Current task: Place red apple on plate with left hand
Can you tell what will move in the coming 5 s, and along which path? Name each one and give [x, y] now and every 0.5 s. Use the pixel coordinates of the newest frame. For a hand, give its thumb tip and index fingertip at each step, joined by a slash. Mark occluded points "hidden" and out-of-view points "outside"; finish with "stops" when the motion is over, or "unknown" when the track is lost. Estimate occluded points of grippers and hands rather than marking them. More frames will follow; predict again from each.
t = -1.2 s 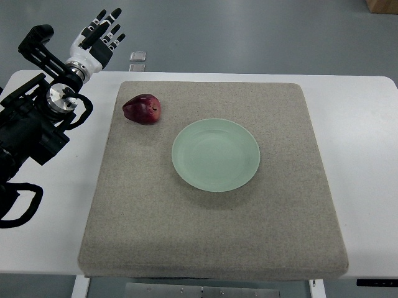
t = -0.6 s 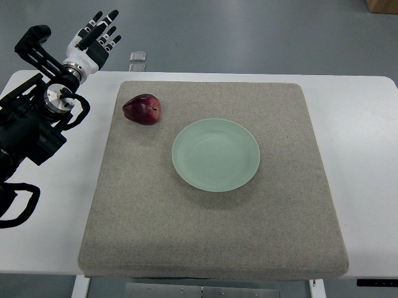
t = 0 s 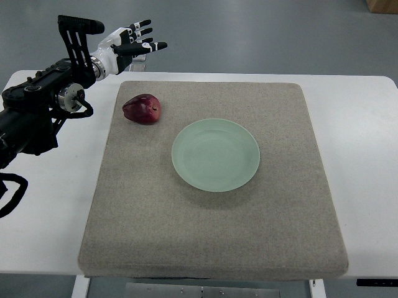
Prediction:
red apple: [142, 109] [142, 109] [142, 109] [142, 109] [142, 109] [144, 108] [156, 102] [193, 103] [219, 124] [218, 139] [215, 146]
black and white robot hand: [165, 45]/[150, 22] [169, 88]/[177, 44] [154, 111]/[172, 70] [141, 129]/[165, 93] [141, 130]/[165, 95] [147, 126]/[164, 103] [159, 120]/[176, 97] [194, 123]/[215, 98] [218, 144]/[242, 120] [216, 159]/[240, 136] [211, 165]/[240, 138]

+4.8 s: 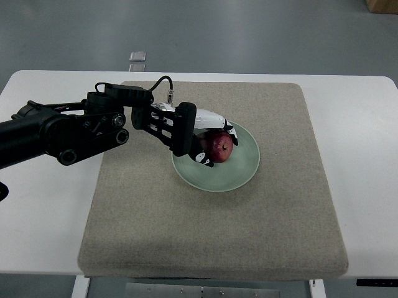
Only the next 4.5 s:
black and white robot hand: [212, 165]/[237, 144] [210, 163]/[244, 130] [188, 139]/[216, 102] [170, 95]/[182, 51] [153, 69]/[145, 28] [147, 54]/[123, 33] [148, 53]/[128, 37] [143, 43]/[127, 30] [139, 31]/[123, 18] [137, 25]/[120, 11]

